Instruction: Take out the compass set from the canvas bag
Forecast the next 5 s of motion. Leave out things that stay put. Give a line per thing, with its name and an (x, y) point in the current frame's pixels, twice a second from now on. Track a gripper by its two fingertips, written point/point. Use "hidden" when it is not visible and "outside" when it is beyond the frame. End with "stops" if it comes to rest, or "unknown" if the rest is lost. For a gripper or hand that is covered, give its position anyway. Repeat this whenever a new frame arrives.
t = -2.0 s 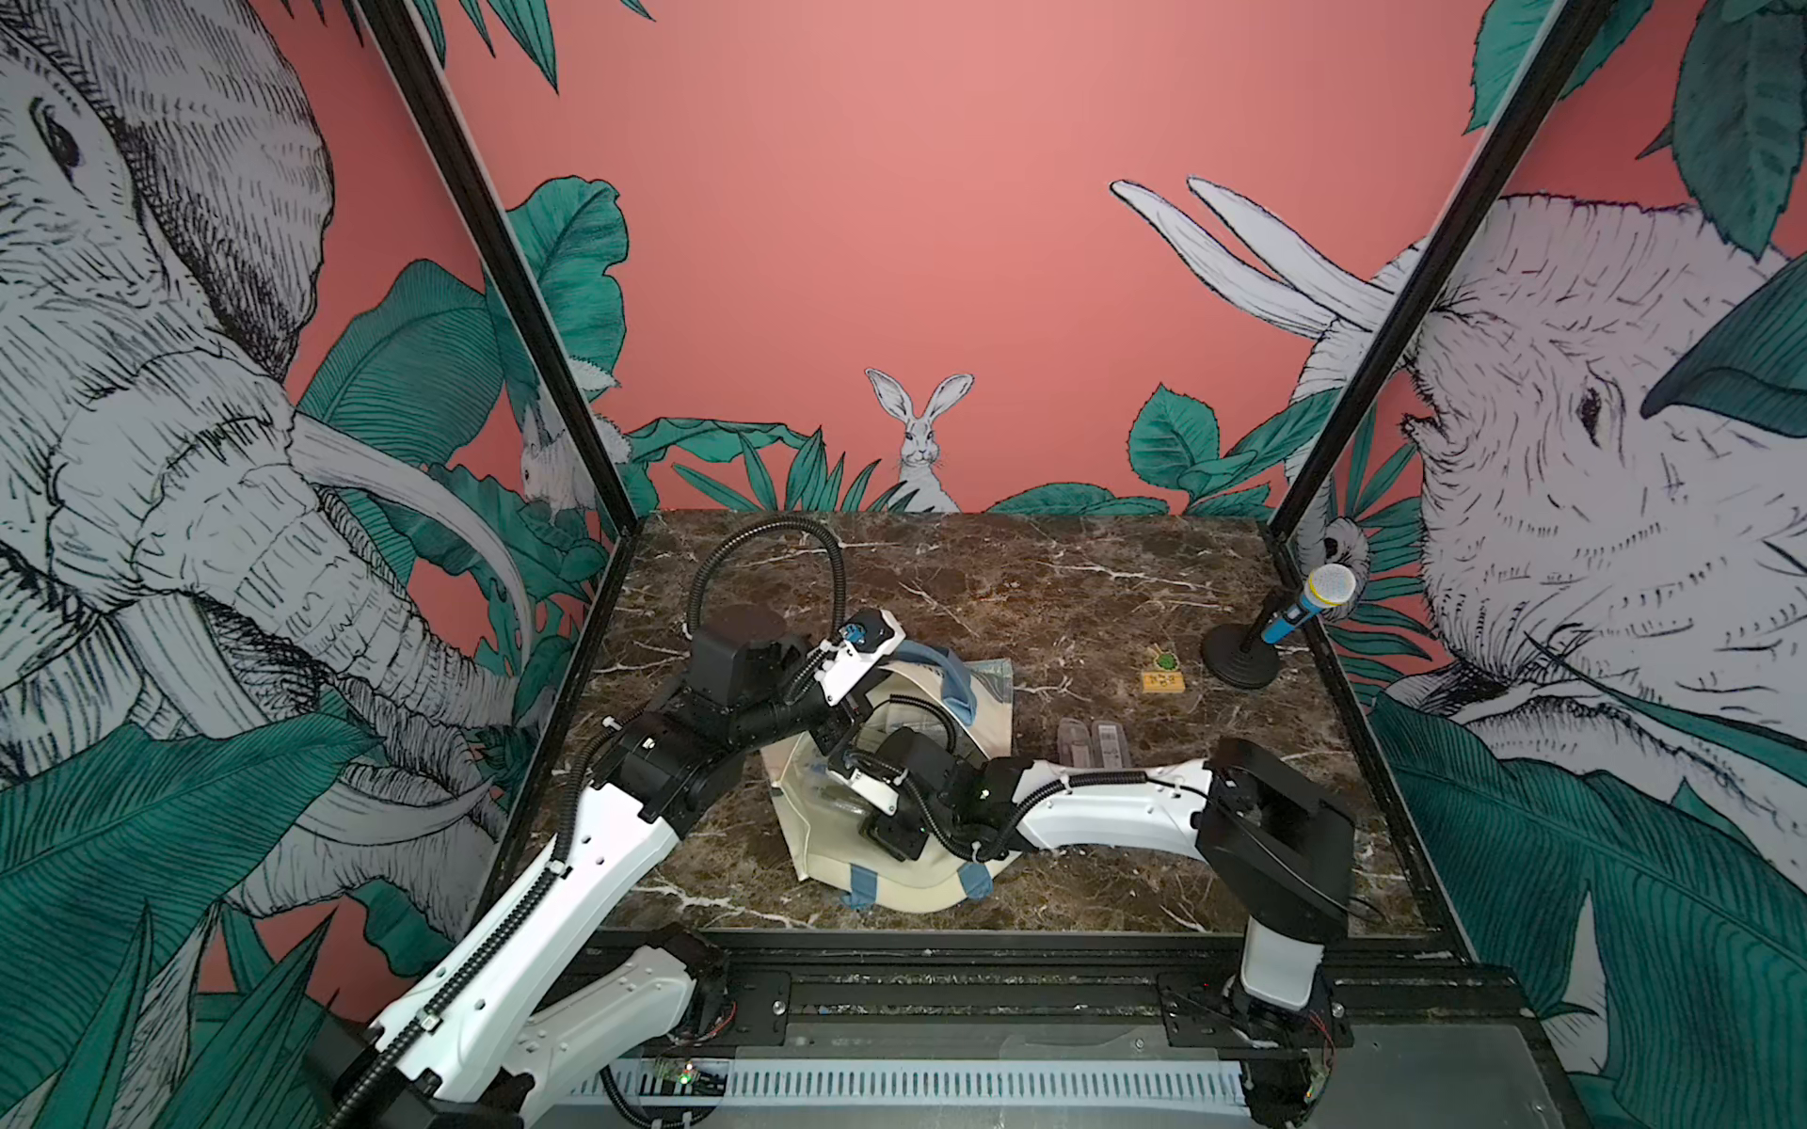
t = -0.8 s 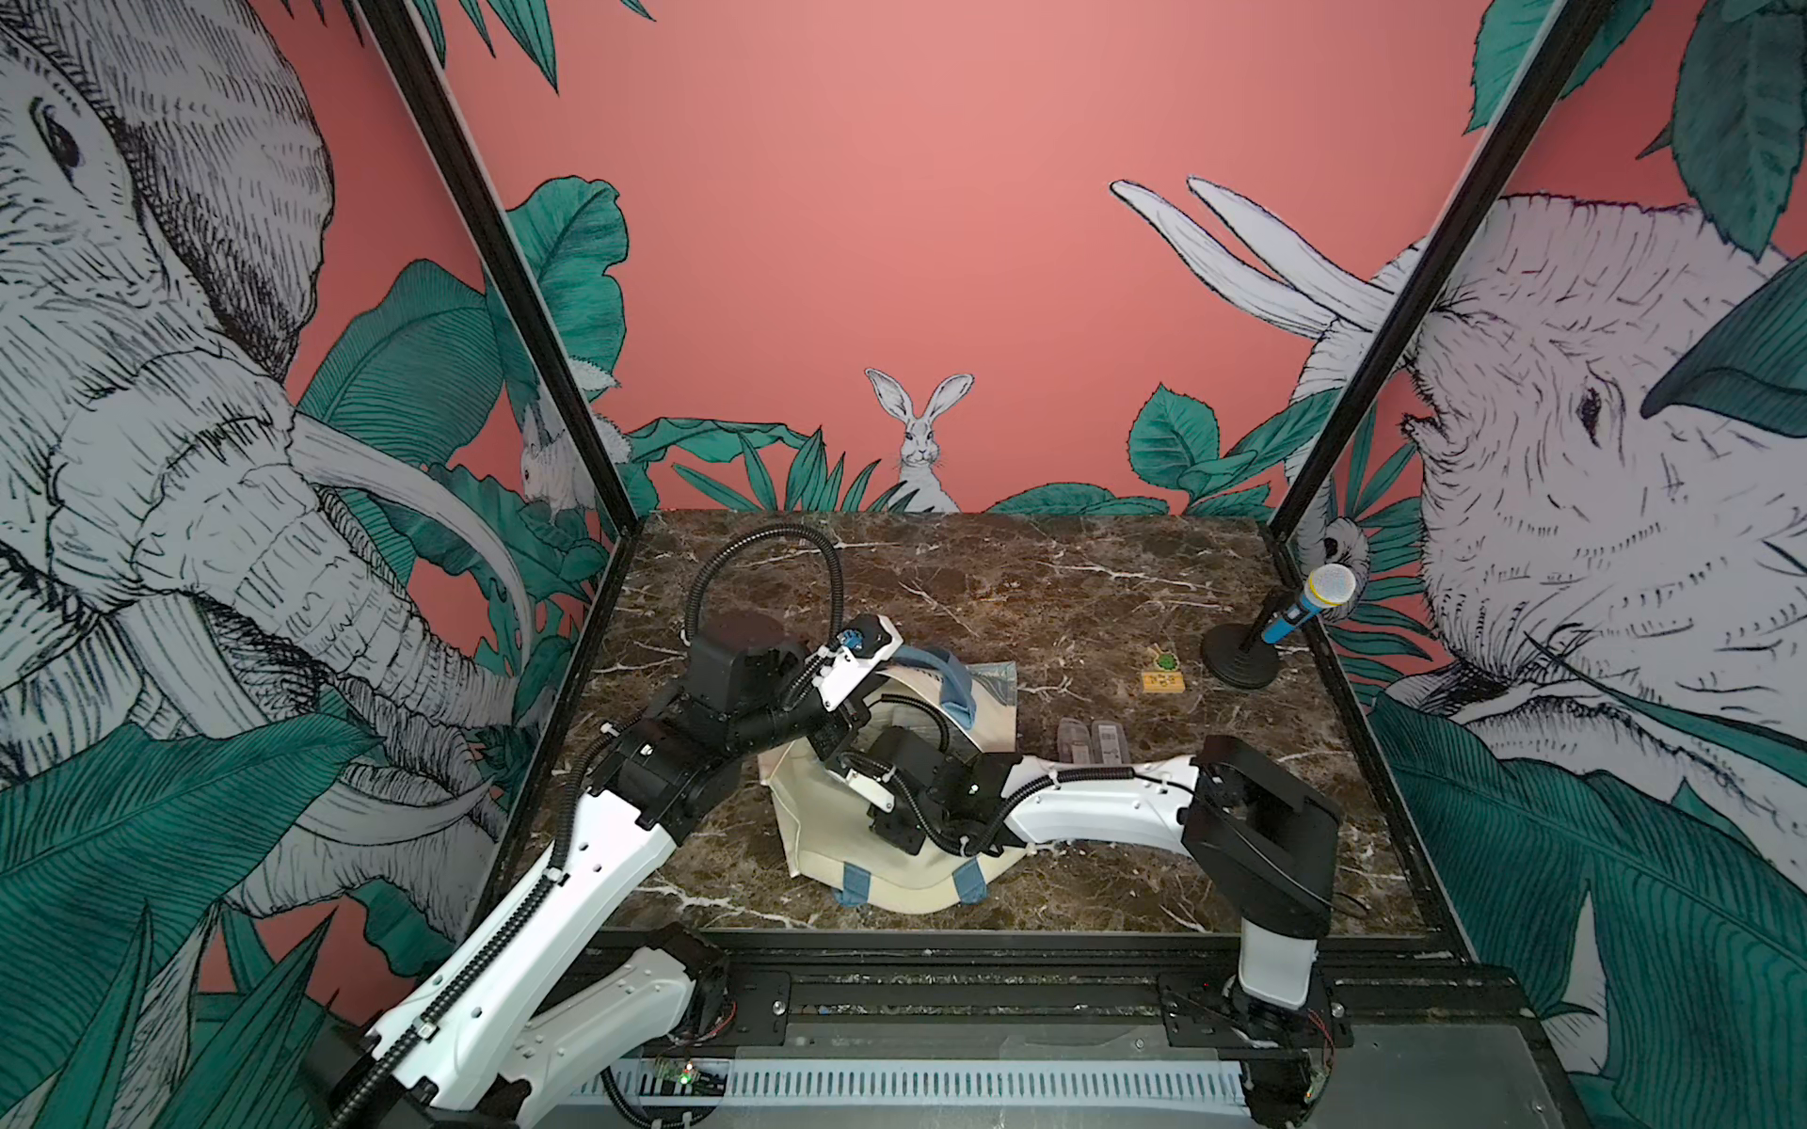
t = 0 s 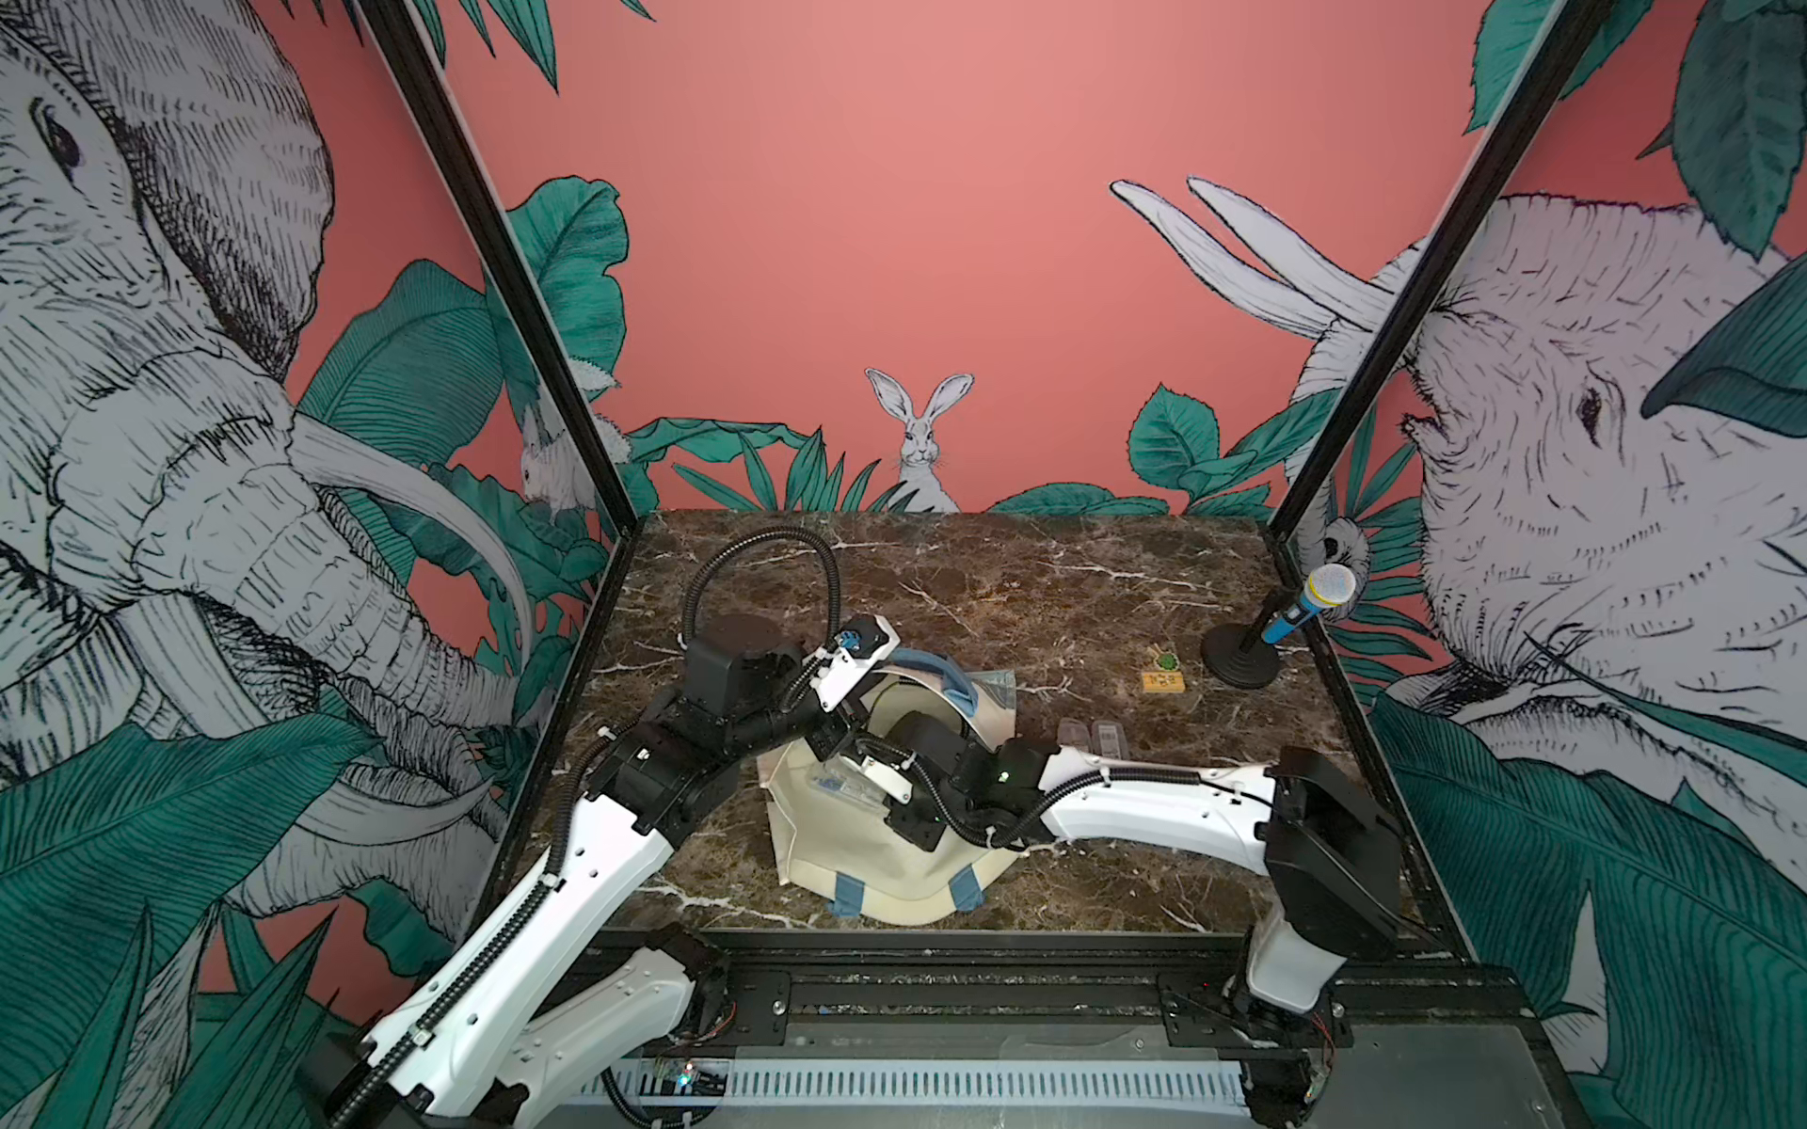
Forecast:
clear compass case: hidden (954, 737) (997, 728) (1054, 740) (1112, 752) (1144, 762) stops
robot's right gripper: (885, 802)/(892, 791) (937, 831)/(945, 819) (1024, 777)/(1033, 768) (1147, 727)/(1158, 727) (1146, 771)/(1156, 774) (1138, 767)/(1155, 773) (1139, 761)/(1168, 773) (1140, 752)/(1173, 766) (1137, 750)/(1162, 760) (1134, 750)/(1162, 760) (1138, 726)/(1168, 733)

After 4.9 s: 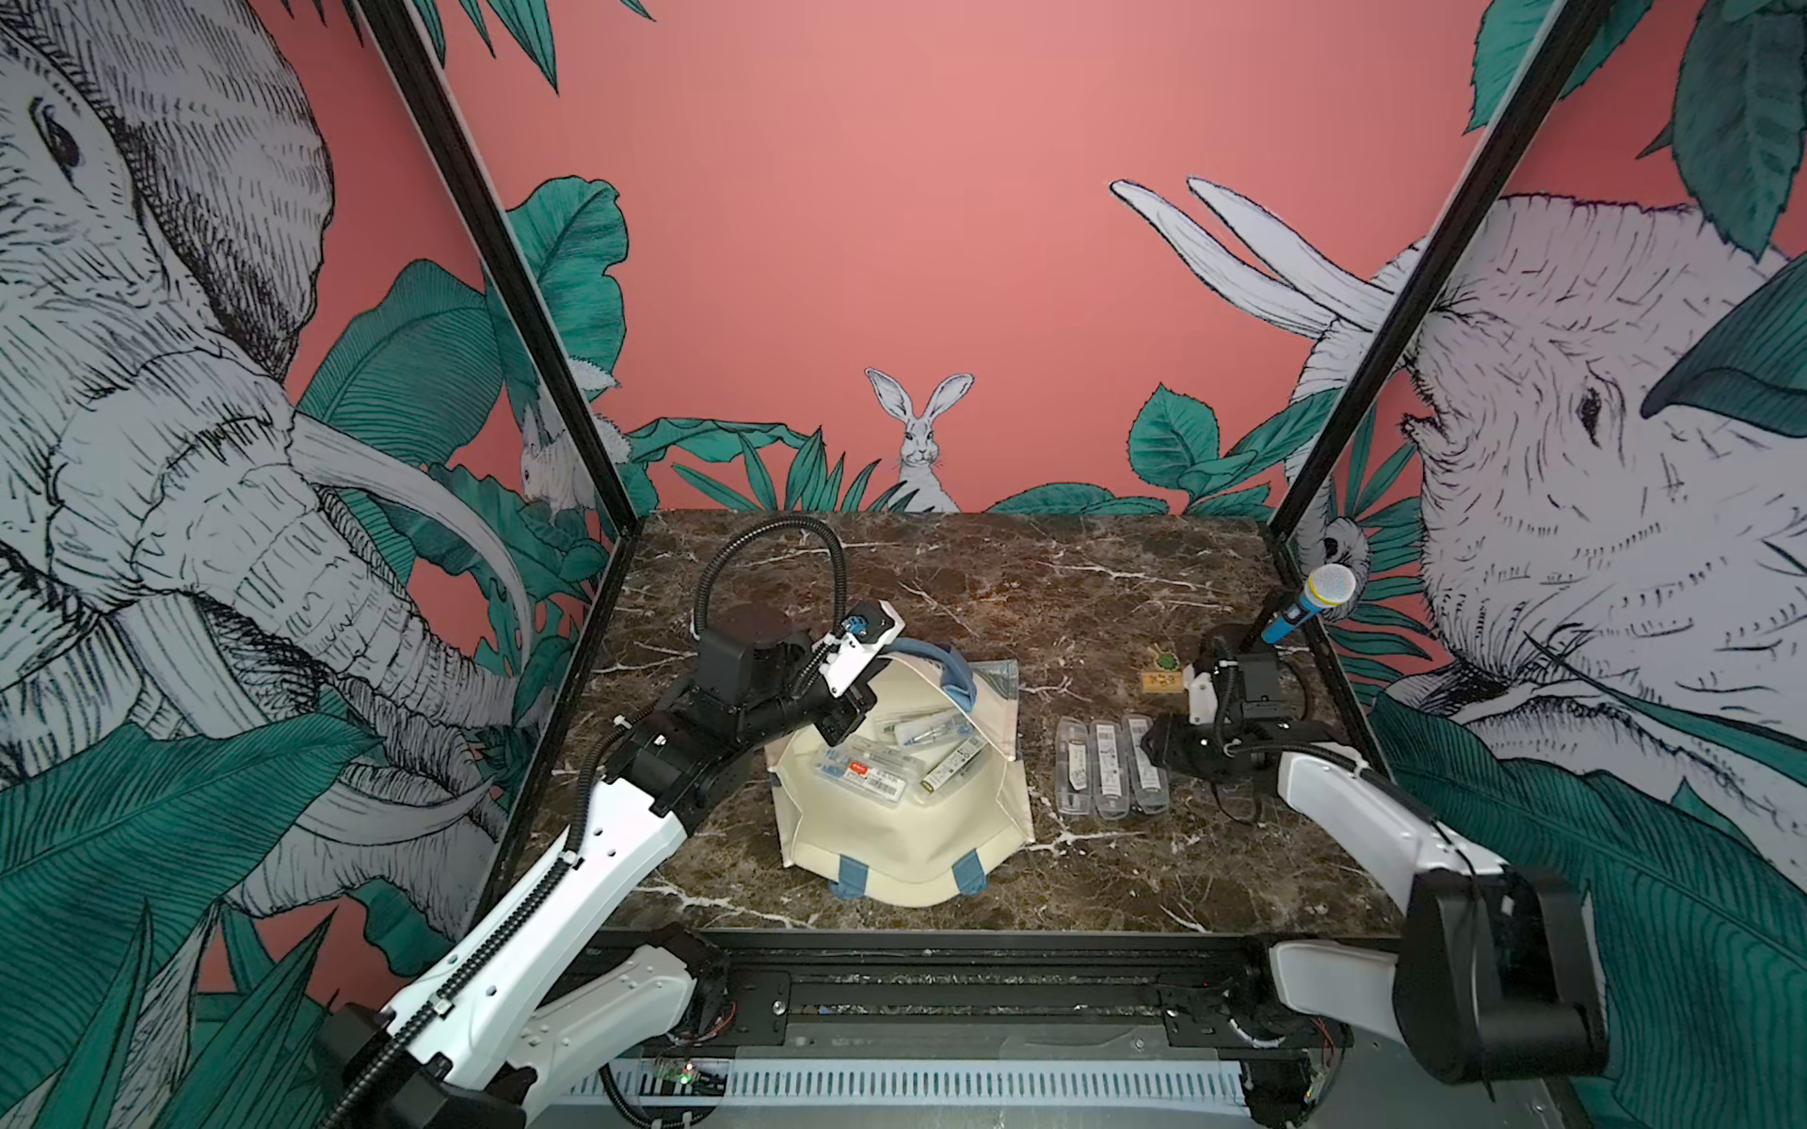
clear compass case: (923, 728) (923, 728) (920, 726) (915, 723) hidden hidden hidden hidden (929, 720) (944, 726) (1040, 730)
robot's right gripper: (1140, 741)/(1169, 751) (1064, 755)/(1087, 731) (911, 821)/(922, 793) (885, 791)/(899, 762) (866, 772)/(887, 738) (876, 762)/(889, 746) (884, 766)/(893, 757) (899, 759)/(907, 750) (931, 787)/(940, 777) (938, 791)/(947, 781) (1008, 786)/(1018, 776)

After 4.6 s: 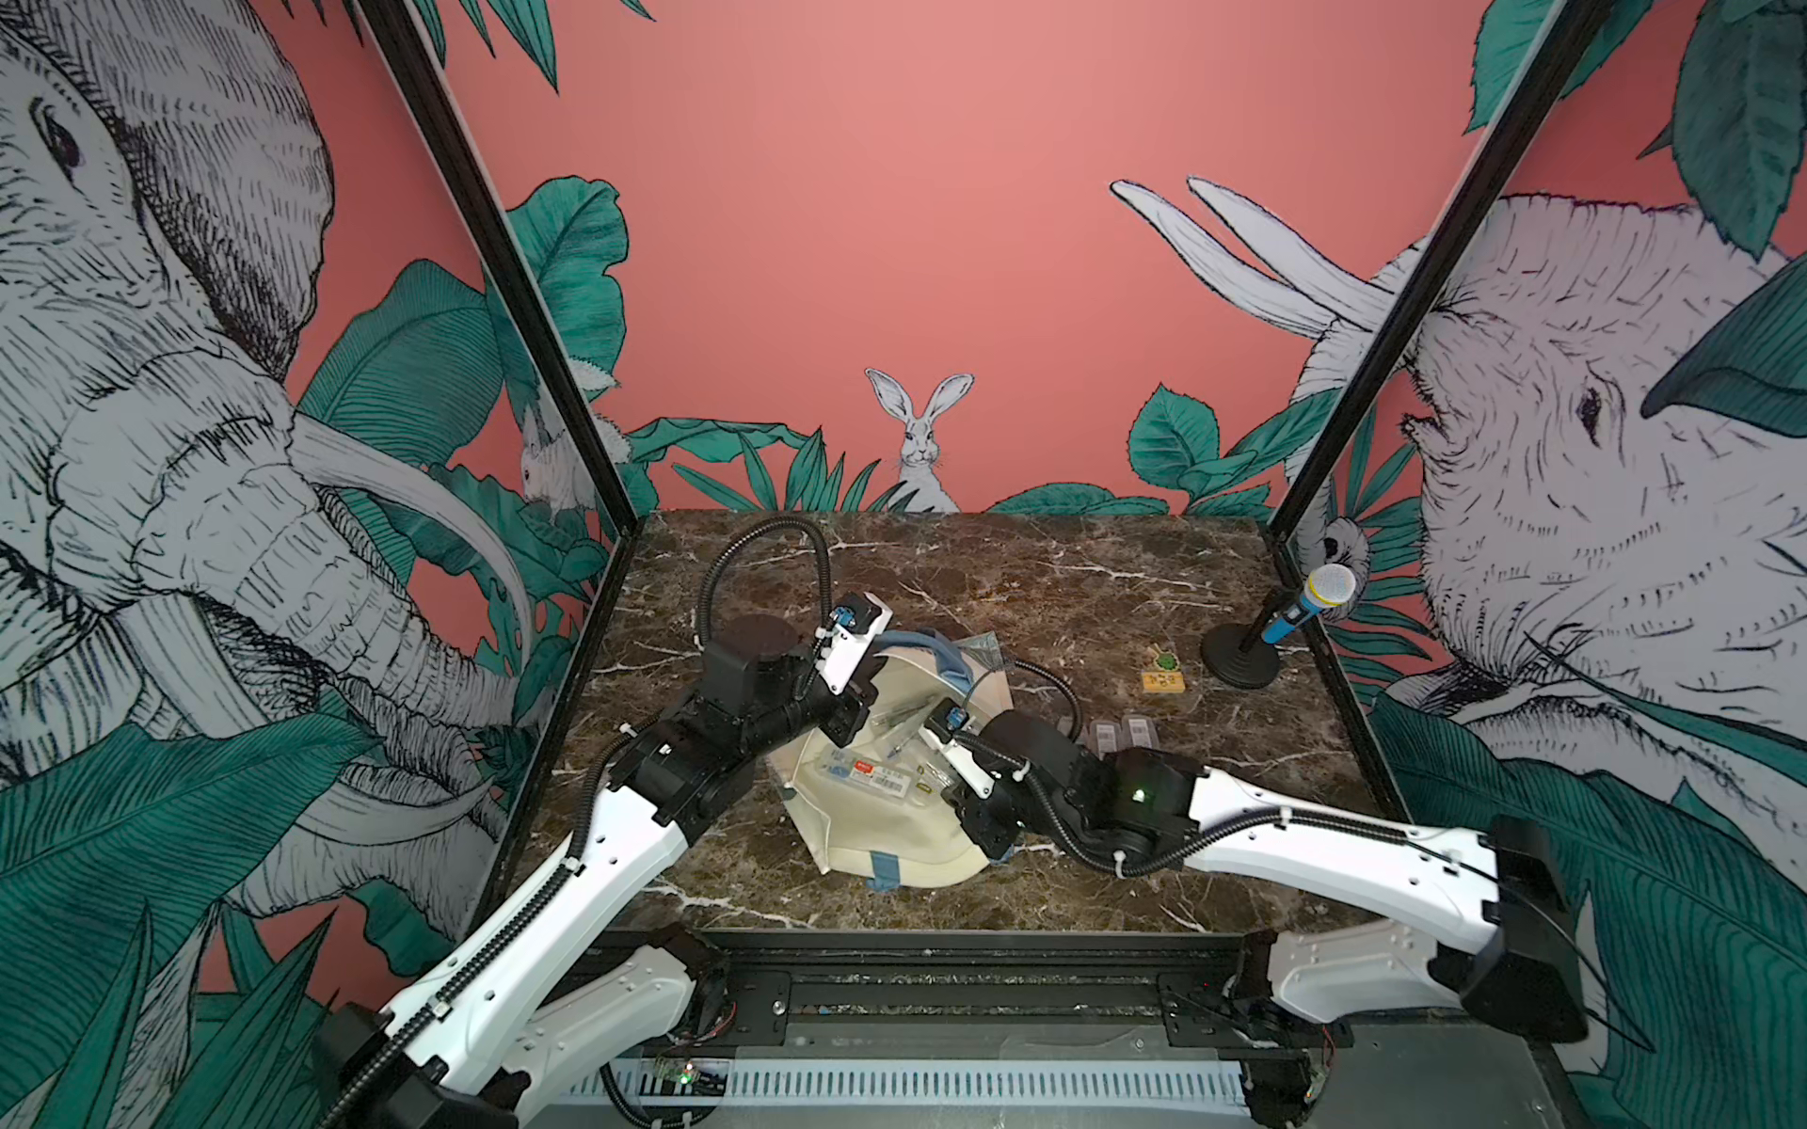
clear compass case: (949, 728) (1063, 731) (1177, 734) (1183, 756) stops
robot's right gripper: (943, 798)/(952, 788) (1030, 771)/(1041, 762) (1167, 741)/(1180, 742) (1175, 757)/(1188, 759) (1177, 745)/(1194, 747) (1169, 747)/(1196, 751) (1168, 744)/(1200, 749) (1167, 741)/(1202, 747) (1164, 739)/(1205, 747) (1172, 742)/(1213, 754) (1149, 720)/(1186, 725)

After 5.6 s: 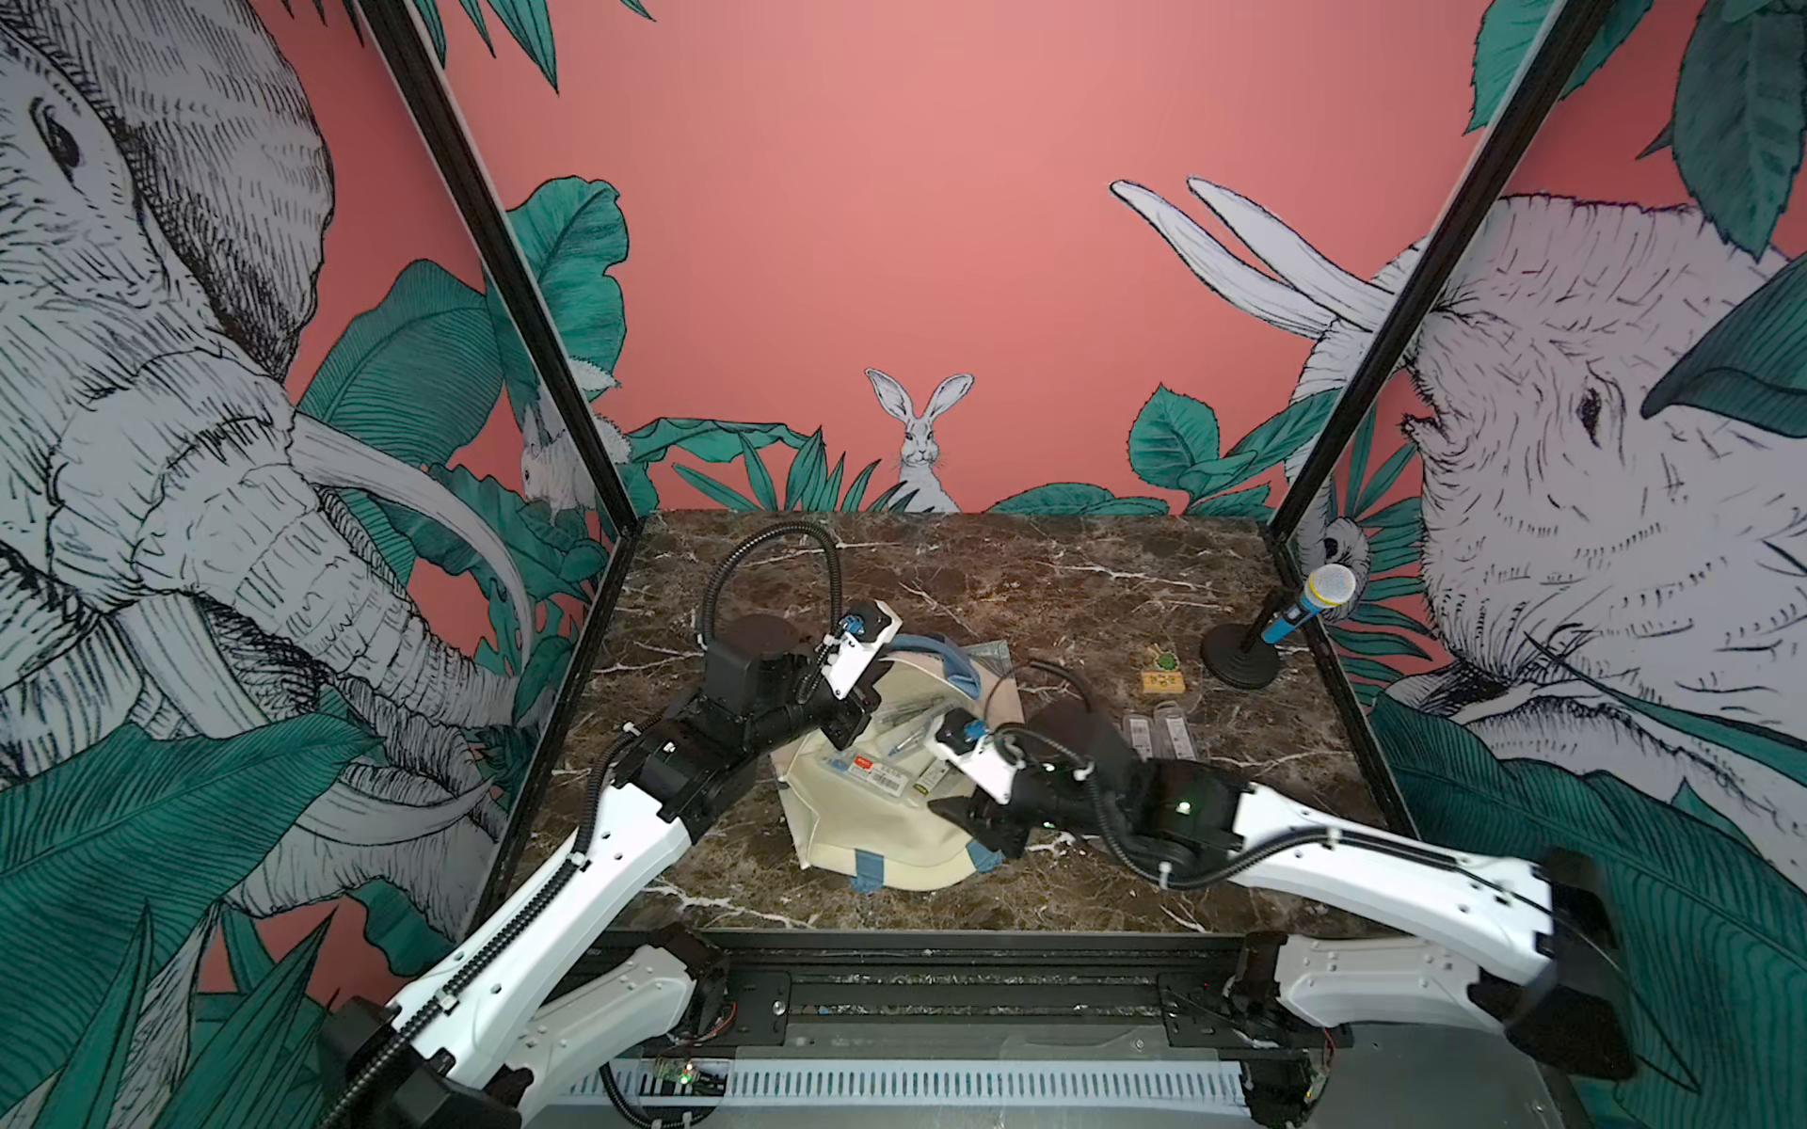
compass case with red label: (867, 771) (867, 771) (866, 769) (861, 765) (861, 765) (864, 762) (887, 754) (971, 775) (1074, 837) hidden hidden
robot's right gripper: (930, 808)/(947, 770) (877, 817)/(895, 786) (868, 793)/(894, 759) (857, 794)/(880, 768) (842, 794)/(868, 768) (856, 792)/(876, 772) (891, 789)/(912, 769) (978, 825)/(1003, 804) (1083, 889)/(1114, 883) (1083, 904)/(1114, 906) (1075, 905)/(1114, 912)

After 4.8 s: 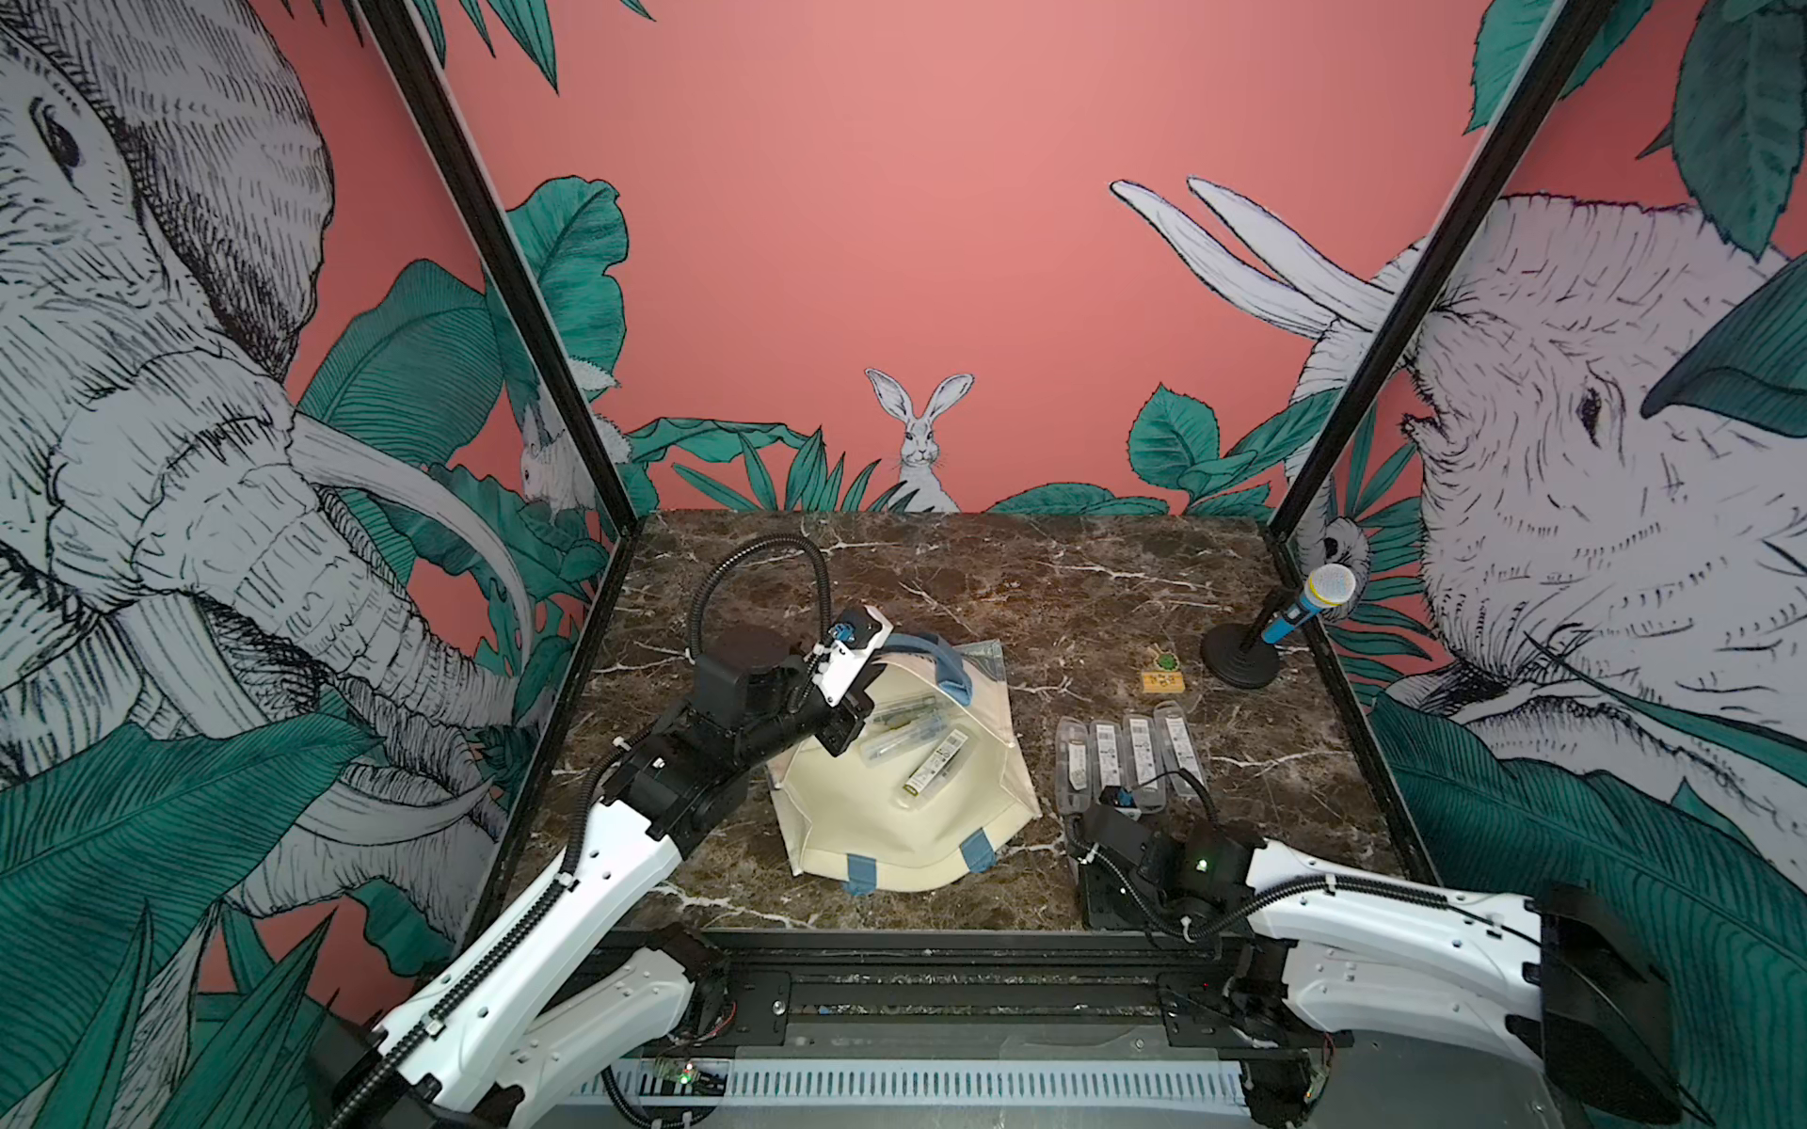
robot's right gripper: (1075, 900)/(1110, 904) (1073, 903)/(1108, 909) (1074, 896)/(1104, 903) (1068, 889)/(1100, 896) (1054, 853)/(1090, 852) (946, 865)/(966, 820) (947, 832)/(945, 777) (932, 799)/(931, 751) (901, 789)/(910, 756) (885, 804)/(902, 768) (874, 777)/(908, 734)

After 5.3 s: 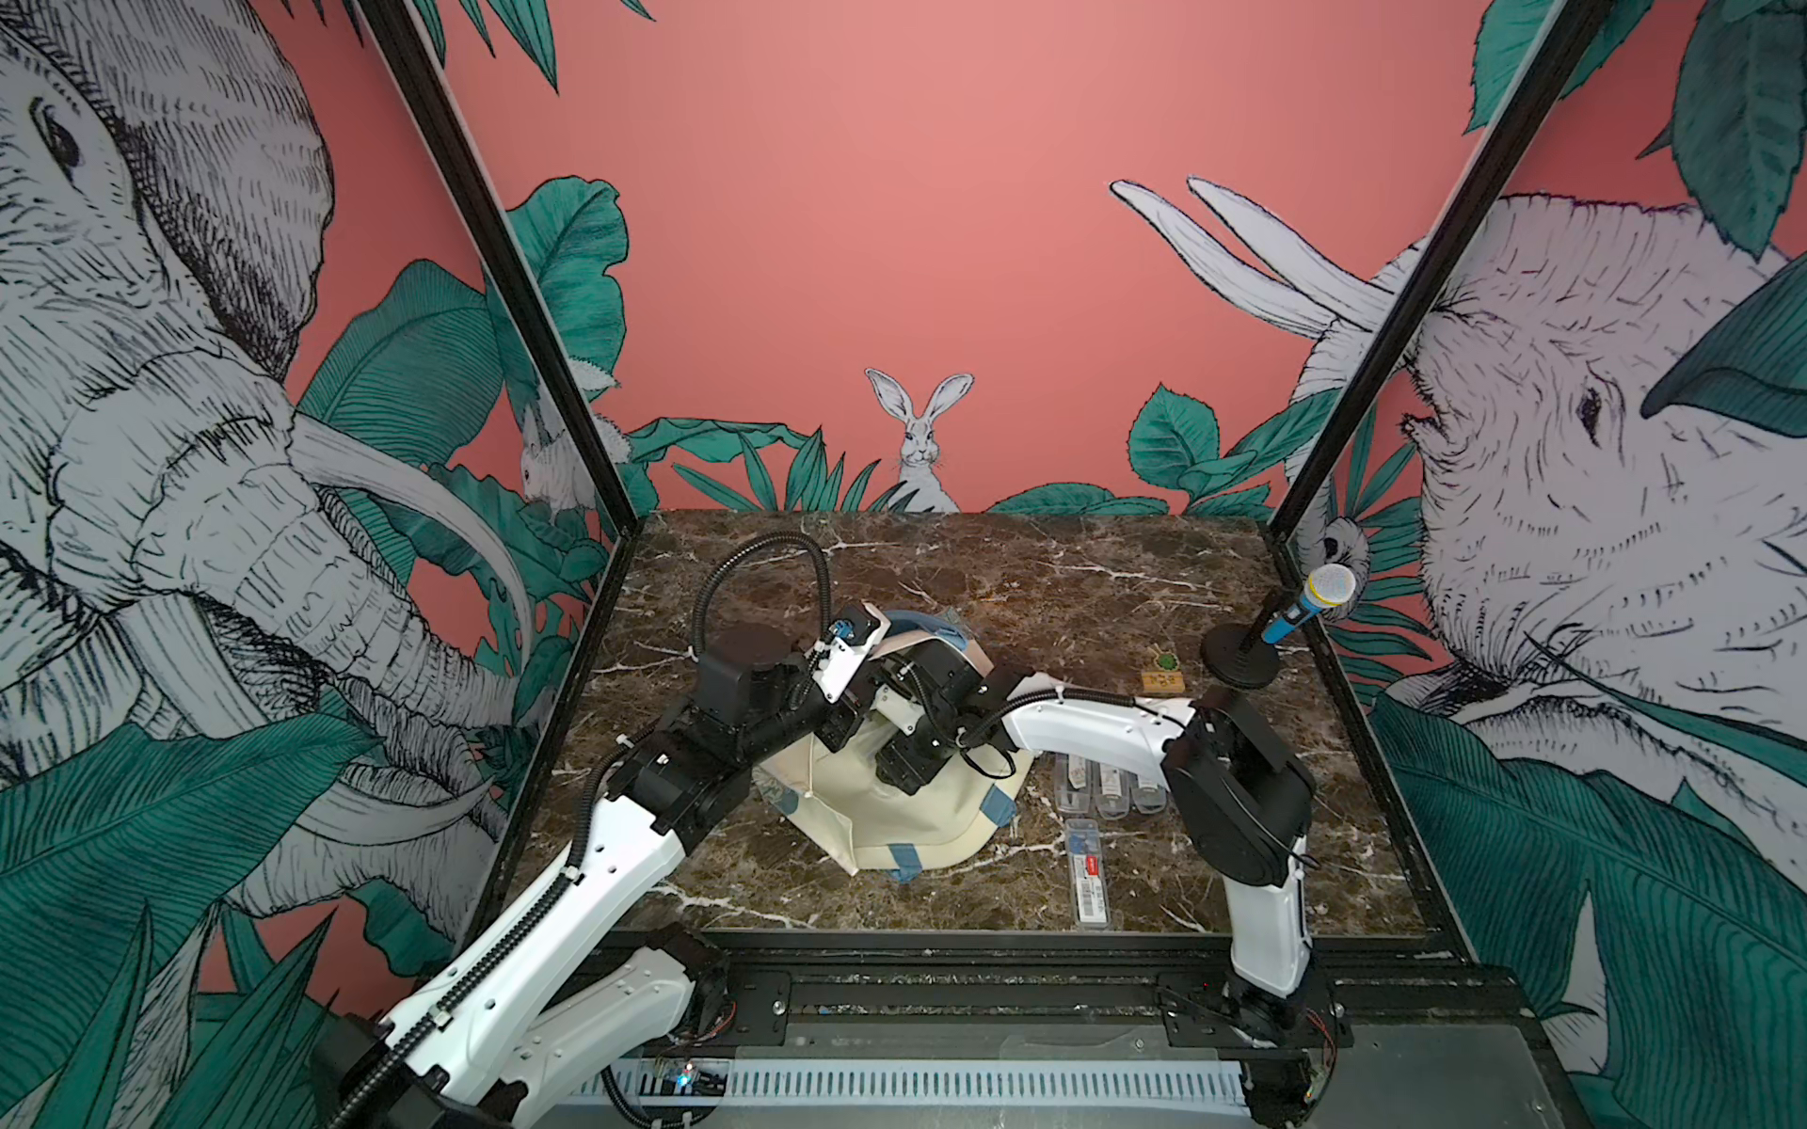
clear compass case: hidden hidden hidden hidden hidden hidden hidden hidden hidden (940, 754) (1042, 765)
robot's right gripper: (876, 773)/(909, 742) (895, 746)/(939, 734) (901, 724)/(948, 722) (901, 712)/(954, 716) (887, 723)/(941, 726) (887, 735)/(923, 733) (905, 737)/(917, 737) (914, 751)/(926, 748) (899, 767)/(908, 761) (921, 782)/(930, 776) (1059, 795)/(1070, 792)

